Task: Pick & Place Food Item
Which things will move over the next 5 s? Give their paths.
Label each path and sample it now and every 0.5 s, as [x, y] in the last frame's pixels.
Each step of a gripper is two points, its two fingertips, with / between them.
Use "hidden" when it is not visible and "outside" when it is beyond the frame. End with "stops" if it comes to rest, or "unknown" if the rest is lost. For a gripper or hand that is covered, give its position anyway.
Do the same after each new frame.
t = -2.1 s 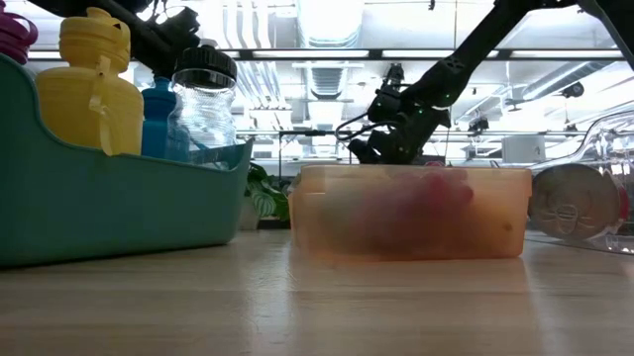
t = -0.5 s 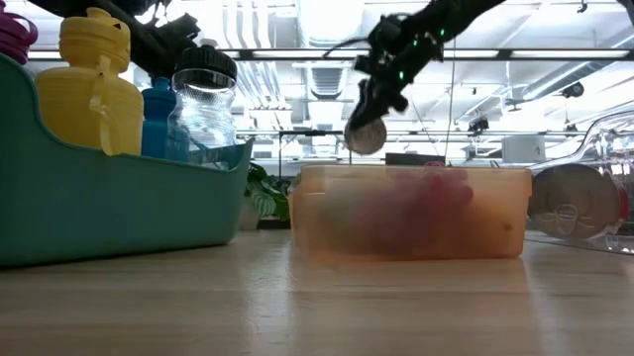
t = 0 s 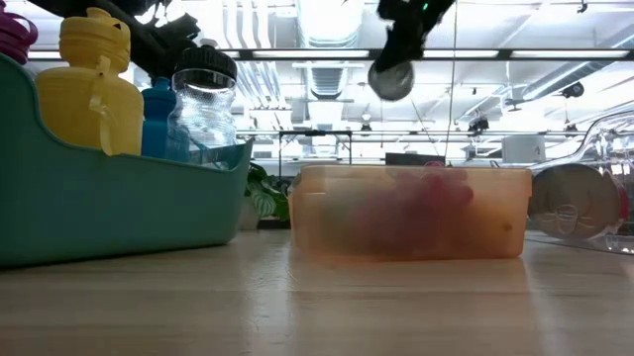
small silver can: [390, 79] [458, 51] [519, 56] [587, 102] [603, 174] [604, 198] stops
robot's right gripper: [378, 68]/[380, 72] [440, 48]/[447, 52] [492, 46]/[504, 51] [560, 110]/[579, 110] [575, 166]/[597, 164] [578, 178]/[604, 173] [571, 181]/[602, 175] [562, 179]/[603, 173] [538, 143]/[571, 141] [473, 66]/[488, 70] [413, 1]/[423, 19]

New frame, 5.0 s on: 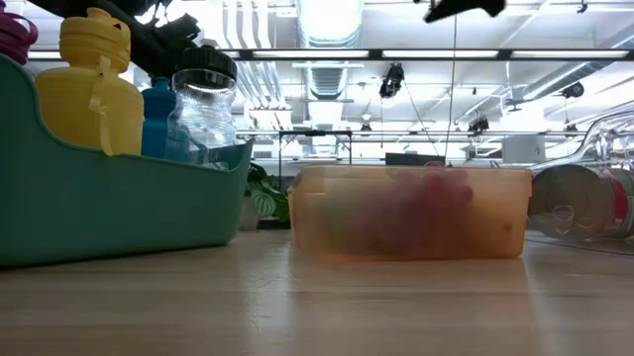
green and white tuna can: hidden hidden hidden hidden hidden hidden [575, 275] [556, 273] [537, 272] stops
robot's right gripper: [413, 1]/[423, 19] outside/[410, 2] outside outside outside outside [591, 200]/[591, 222] [460, 181]/[473, 204] outside outside outside

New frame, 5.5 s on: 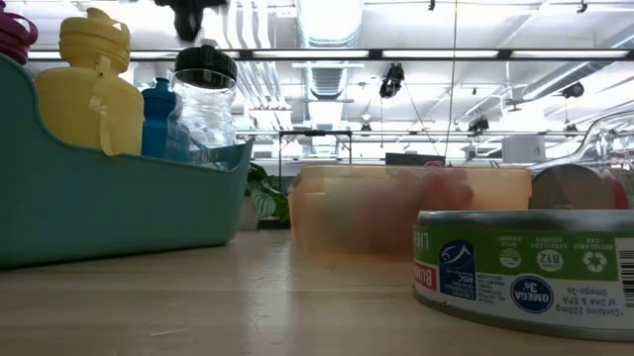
green and white tuna can: [537, 272] [537, 272] [537, 272] [537, 272] [537, 272] [537, 272] [537, 272] [537, 272] [537, 272] [534, 272] [512, 273]
robot's left gripper: outside outside outside outside outside outside outside outside [299, 29]/[299, 29] outside outside
robot's right gripper: outside outside outside outside outside outside/[494, 20] [581, 91]/[547, 116] outside/[568, 70] outside/[574, 139] outside/[583, 208] outside/[561, 216]

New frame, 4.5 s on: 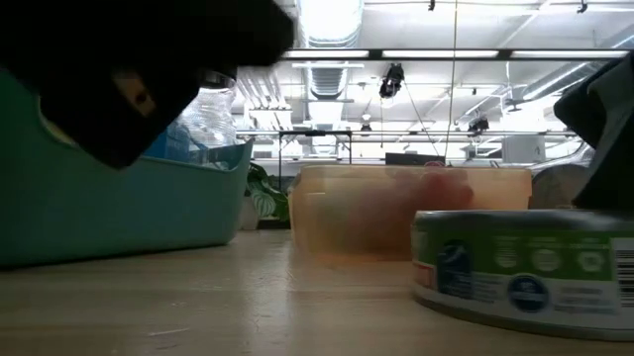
green and white tuna can: [534, 272] [512, 273] [424, 270] [441, 277] [456, 283] [434, 282] [424, 283] stops
robot's left gripper: outside outside outside outside outside outside outside outside [362, 45]/[362, 45] [250, 106]/[250, 106] [226, 129]/[226, 129]
robot's right gripper: outside/[583, 208] outside/[561, 216] [556, 187]/[478, 212] outside/[503, 178] [607, 50]/[473, 110] [528, 209]/[478, 200] [626, 200]/[531, 205] outside/[569, 225] outside/[568, 268] [615, 345]/[530, 301] [558, 328]/[502, 295]

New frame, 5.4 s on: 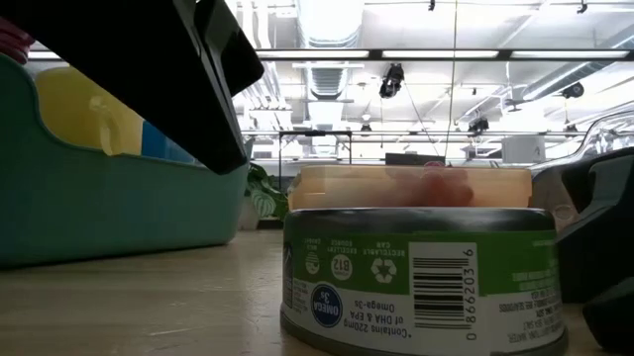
green and white tuna can: [423, 283] [351, 282] [268, 276] [268, 276] [257, 278] [246, 280] [226, 274] [186, 248] [205, 173] [209, 184] [225, 189]
robot's left gripper: [250, 131]/[250, 131] [249, 132]/[249, 132] [237, 137]/[237, 137] [170, 153]/[170, 153] [155, 187]/[155, 187] [163, 196]/[163, 196] [159, 208]/[158, 208] [134, 211]/[134, 211] [195, 191]/[194, 190] [225, 169]/[225, 169] [203, 170]/[203, 170]
robot's right gripper: [524, 318]/[479, 287] [447, 289]/[423, 265] [387, 293]/[380, 272] [390, 296]/[383, 276] [385, 291]/[379, 273] [351, 264]/[352, 250] [348, 257]/[350, 246] [294, 174]/[306, 177] [258, 44]/[276, 75] [242, 56]/[262, 86] [252, 56]/[269, 78]

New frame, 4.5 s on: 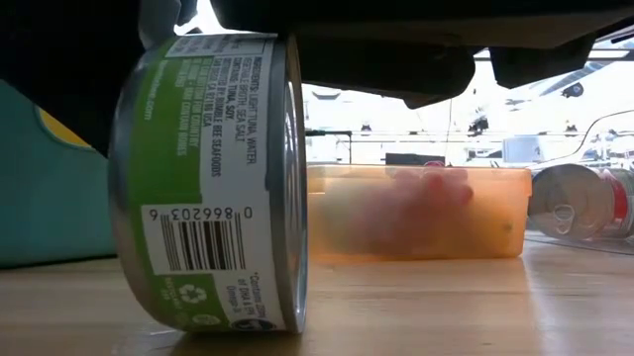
green and white tuna can: [209, 184] [225, 189] [222, 186] [212, 183] [176, 179] [141, 175] [149, 176] [182, 181] stops
robot's left gripper: [225, 169]/[225, 169] [203, 170]/[203, 170] [94, 96]/[94, 96] outside outside outside outside outside outside outside outside
robot's right gripper: [242, 56]/[262, 86] [252, 56]/[269, 78] [279, 42]/[292, 62] [280, 11]/[293, 37] [302, 9]/[309, 28] [304, 27]/[303, 51] [401, 52]/[381, 64] outside outside outside outside

